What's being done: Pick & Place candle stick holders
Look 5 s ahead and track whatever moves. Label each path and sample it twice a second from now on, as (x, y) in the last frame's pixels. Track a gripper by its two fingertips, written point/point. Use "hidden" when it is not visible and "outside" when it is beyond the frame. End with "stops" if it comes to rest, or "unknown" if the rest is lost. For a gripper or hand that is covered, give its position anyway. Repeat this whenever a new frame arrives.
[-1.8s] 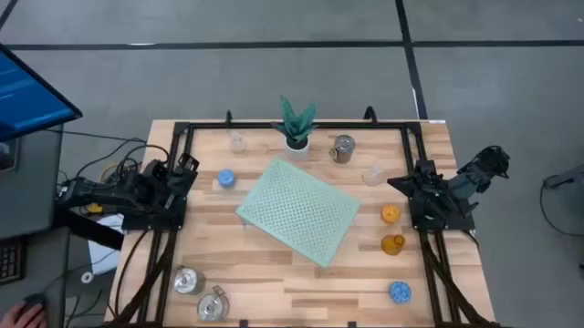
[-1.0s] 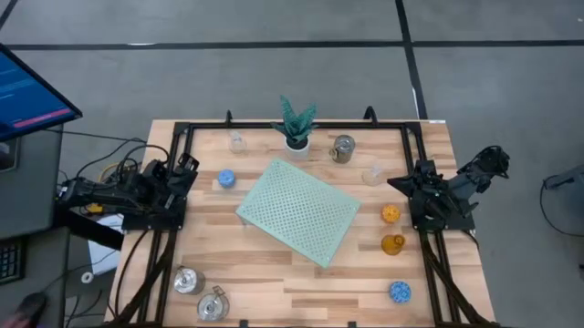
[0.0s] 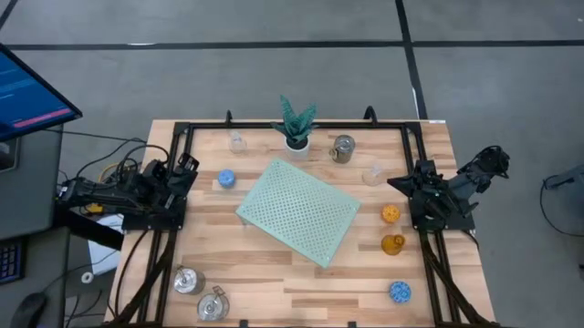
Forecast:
left gripper: (194, 170)/(197, 173) (194, 170)/(197, 173) (195, 168)/(198, 171) (195, 166)/(198, 169) (194, 162)/(196, 164) (192, 157)/(195, 160) (190, 155)/(193, 157) (187, 153)/(190, 156) stops
right gripper: (387, 182)/(388, 179) (387, 182)/(388, 179) (387, 182)/(388, 179) (387, 182)/(388, 179) (387, 182)/(388, 179) (387, 182)/(388, 179) (389, 176)/(392, 171) (393, 165)/(399, 157) (397, 155)/(406, 142) (387, 148)/(399, 133) (369, 144)/(383, 126)

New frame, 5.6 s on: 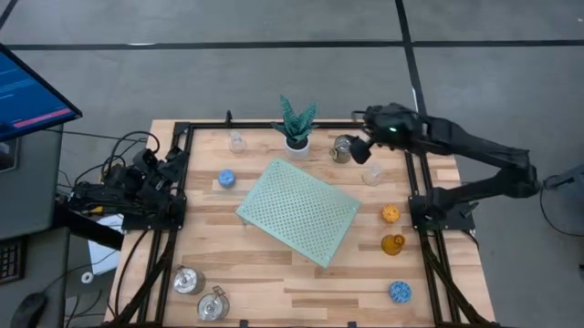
right gripper: (346, 138)/(363, 118) (339, 147)/(360, 120) (341, 143)/(361, 118) (344, 142)/(363, 117) (338, 146)/(359, 123) (334, 148)/(356, 128) (335, 147)/(356, 128) (335, 147)/(356, 130) (333, 151)/(354, 134) (332, 153)/(353, 138) (330, 155)/(351, 141)

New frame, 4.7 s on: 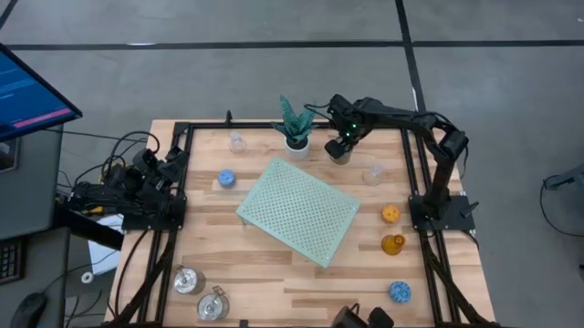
silver metal canister with clasp lid: (341, 150) (339, 152) (339, 151) (339, 149) (340, 148) (343, 148) (353, 141) (334, 148) (308, 158) (291, 165) (286, 169)
right gripper: (331, 154)/(352, 138) (329, 156)/(349, 142) (329, 155)/(349, 143) (330, 153)/(349, 141) (331, 151)/(350, 138) (334, 151)/(353, 138) (343, 145)/(362, 132) (329, 154)/(340, 137) (308, 167)/(309, 145) (293, 175)/(289, 152) (288, 179)/(285, 156)

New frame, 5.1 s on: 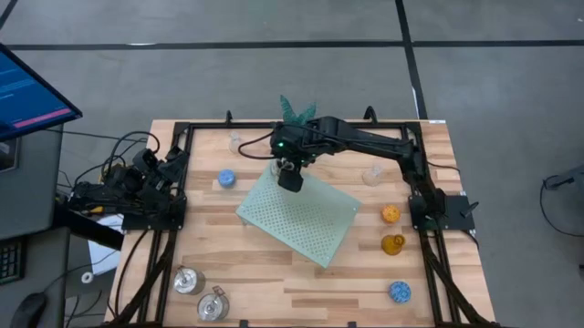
left gripper: (185, 151)/(188, 153) (185, 151)/(188, 153) (185, 151)/(188, 153) (185, 151)/(188, 153) (185, 151)/(188, 153) (185, 151)/(188, 153) (188, 152)/(191, 154) (201, 157)/(203, 159) (217, 164)/(218, 166) (225, 166)/(226, 169) (222, 163)/(224, 165)
right gripper: (287, 179)/(284, 157) (287, 180)/(284, 155) (287, 181)/(284, 154) (286, 180)/(284, 150) (307, 159)/(303, 139) (314, 169)/(313, 163) (299, 177)/(299, 174) (297, 170)/(297, 167) (300, 161)/(300, 158) (321, 152)/(321, 149) (369, 145)/(370, 142)

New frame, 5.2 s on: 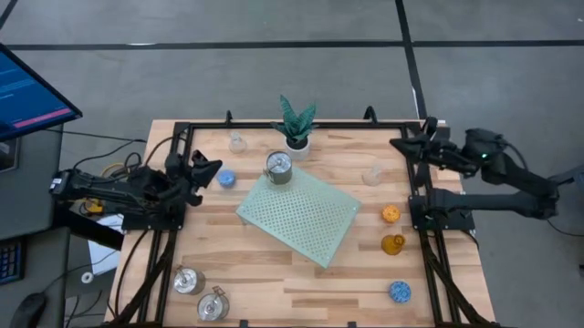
left gripper: (221, 161)/(223, 163) (217, 158)/(219, 160) (214, 156)/(216, 159) (214, 156)/(215, 159) (209, 161)/(209, 164) (245, 182)/(232, 200) (237, 182)/(225, 205) (230, 167)/(218, 200) (226, 157)/(214, 192) (240, 171)/(227, 203) (239, 198)/(225, 225)
right gripper: (389, 142)/(390, 139) (381, 165)/(381, 162) (373, 183)/(373, 180) (367, 189)/(367, 186) stops

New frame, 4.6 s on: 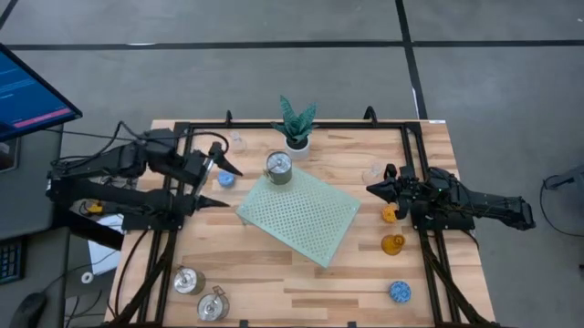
left gripper: (244, 175)/(231, 206) (238, 200)/(226, 227) (234, 214)/(226, 240) (223, 234)/(217, 259) (206, 245)/(195, 271) (197, 250)/(177, 276) (198, 258)/(175, 283) (203, 265)/(182, 290) (202, 270)/(181, 293) stops

